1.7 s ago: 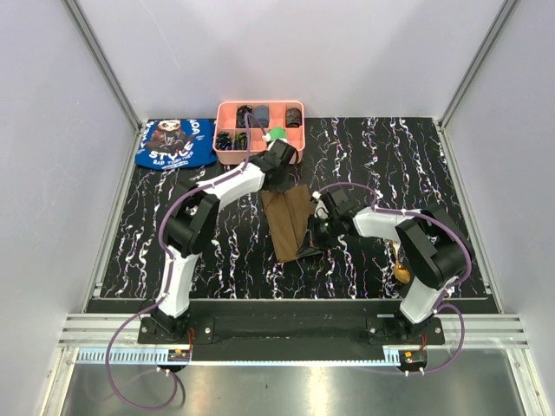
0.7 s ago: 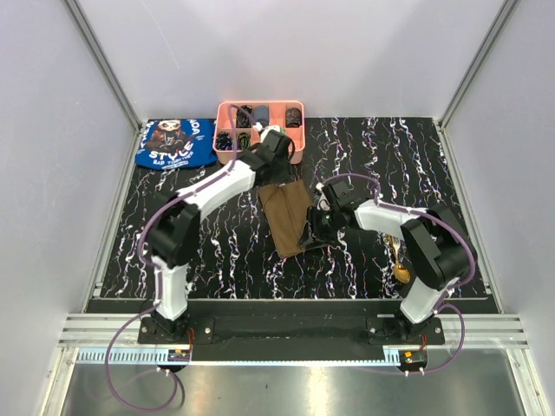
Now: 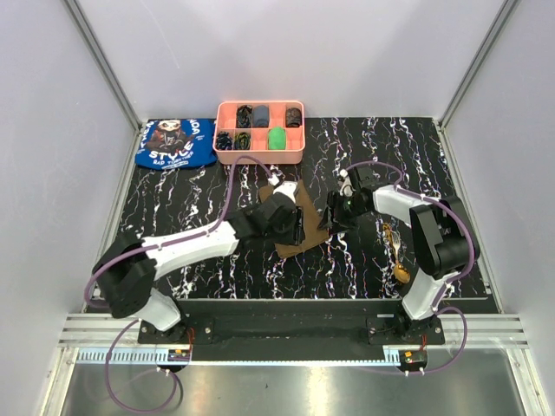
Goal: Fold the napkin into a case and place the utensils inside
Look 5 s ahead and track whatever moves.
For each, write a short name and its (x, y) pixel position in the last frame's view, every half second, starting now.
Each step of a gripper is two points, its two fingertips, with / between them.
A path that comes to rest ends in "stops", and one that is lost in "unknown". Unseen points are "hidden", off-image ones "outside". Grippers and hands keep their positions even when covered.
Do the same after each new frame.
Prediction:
brown cloth napkin: (294, 218) (292, 222) (289, 225) (291, 228) (293, 231) (294, 233) (294, 236) stops
robot's left gripper: (291, 234)/(304, 236) (299, 250)/(315, 257) (308, 252)/(322, 259) (311, 258)/(311, 258) (308, 253)/(308, 253) (308, 256)/(308, 256) (306, 260)/(307, 260) (301, 249)/(314, 252) (290, 225)/(290, 225) (299, 224)/(299, 224) (298, 226)/(298, 226)
robot's right gripper: (318, 229)/(330, 233) (309, 251)/(322, 260) (336, 228)/(356, 243) (331, 230)/(351, 243) (317, 215)/(332, 229) (311, 216)/(323, 229) (313, 216)/(318, 220) (316, 218)/(316, 218) (316, 218)/(317, 219) (304, 212)/(304, 213) (299, 212)/(299, 213)

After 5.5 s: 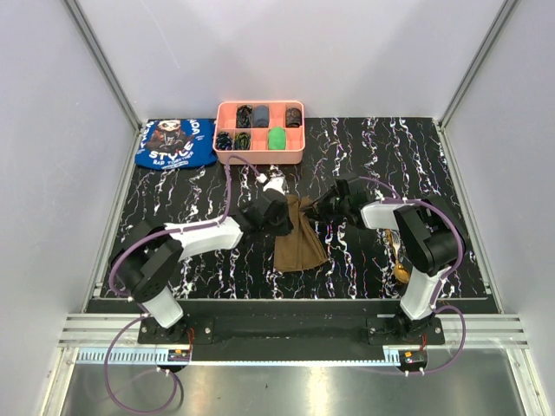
robot's left gripper: (292, 227)/(292, 227) (294, 235)/(294, 235) (292, 237)/(292, 237) (278, 235)/(279, 235) (286, 234)/(286, 234) (269, 230)/(272, 229) (274, 217)/(280, 216) (277, 217)/(285, 217) (275, 218)/(284, 217) (278, 216)/(288, 215) (284, 214)/(284, 214)
robot's right gripper: (301, 211)/(301, 211) (293, 213)/(293, 213) (291, 219)/(291, 219) (294, 217)/(294, 218) (292, 219)/(292, 219) (294, 217)/(294, 219) (291, 208)/(290, 221) (288, 203)/(289, 217) (286, 203)/(288, 218) (282, 198)/(285, 216) (283, 199)/(286, 218)

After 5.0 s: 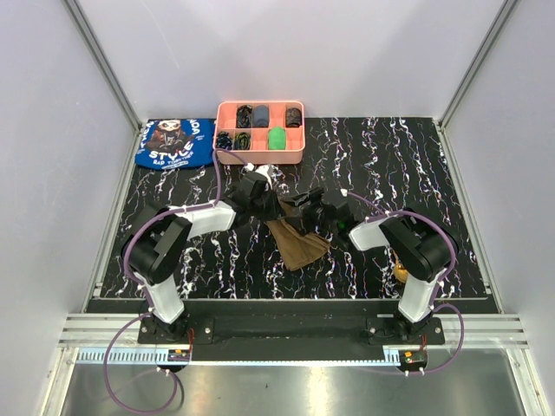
robot's left gripper: (284, 214)/(284, 214) (281, 215)/(281, 214) (281, 214)/(282, 214) (281, 215)/(282, 215) (263, 217)/(268, 215) (273, 240)/(274, 239) (278, 240)/(279, 240) (274, 242)/(277, 241) (261, 219)/(267, 216) (255, 216)/(261, 214) (253, 216)/(259, 214)
robot's right gripper: (283, 199)/(286, 218) (285, 197)/(302, 208) (284, 242)/(305, 235) (292, 237)/(306, 231) (296, 234)/(296, 234) (294, 232)/(294, 232) (286, 232)/(286, 232) (284, 241)/(287, 242) (273, 230)/(288, 232) (271, 212)/(287, 213) (273, 209)/(281, 210)

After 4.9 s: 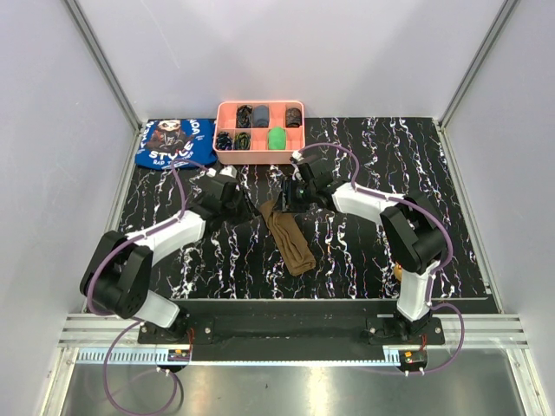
robot's left gripper: (253, 216)/(259, 214) (263, 206)/(267, 206) (272, 206)/(276, 207) (268, 209)/(274, 210) (270, 209)/(274, 209) (273, 208)/(273, 208) stops
robot's right gripper: (273, 210)/(282, 211) (279, 207)/(279, 207) (282, 207)/(282, 207) (283, 209)/(283, 209) (284, 208)/(284, 208) (284, 209)/(284, 209) (279, 216)/(279, 216) (274, 219)/(274, 219) (270, 215)/(275, 216) (271, 211)/(276, 212) (272, 212)/(272, 212)

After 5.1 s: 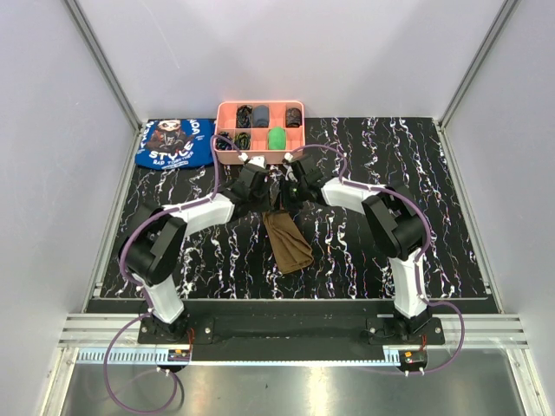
robot's left gripper: (270, 204)/(270, 204) (267, 204)/(267, 204) (265, 205)/(265, 205) (267, 207)/(267, 207) (266, 212)/(266, 212) (265, 215)/(265, 215) (266, 214)/(266, 214) (267, 220)/(267, 220) (270, 212)/(270, 212) stops
robot's right gripper: (272, 212)/(272, 212) (264, 208)/(264, 208) (268, 206)/(272, 209) (266, 206)/(266, 206) (267, 212)/(268, 213) (274, 212)/(277, 214) (268, 219)/(269, 220) (263, 225)/(264, 226) (265, 222)/(266, 222) (274, 216)/(280, 218) (281, 215)/(284, 216)

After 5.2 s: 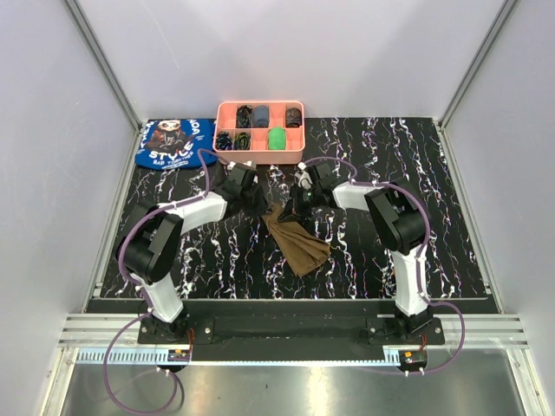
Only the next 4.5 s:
brown cloth napkin: (296, 241) (291, 242) (290, 242) (290, 242) (290, 240) (289, 240) (289, 241) (287, 241) stops
robot's left gripper: (272, 211)/(272, 211) (271, 213)/(271, 213) (269, 212)/(269, 212) (259, 208)/(270, 204) (252, 231)/(258, 229) (267, 250)/(270, 248) (282, 254)/(283, 253) (289, 260)/(289, 260) (288, 257)/(289, 257) (282, 268)/(283, 268)
robot's right gripper: (278, 221)/(279, 221) (267, 221)/(268, 221) (271, 218)/(276, 220) (281, 222)/(298, 222) (283, 240)/(302, 231) (290, 247)/(309, 236) (294, 247)/(304, 241) (294, 247)/(295, 247) (290, 250)/(292, 250) (291, 250)/(292, 250)

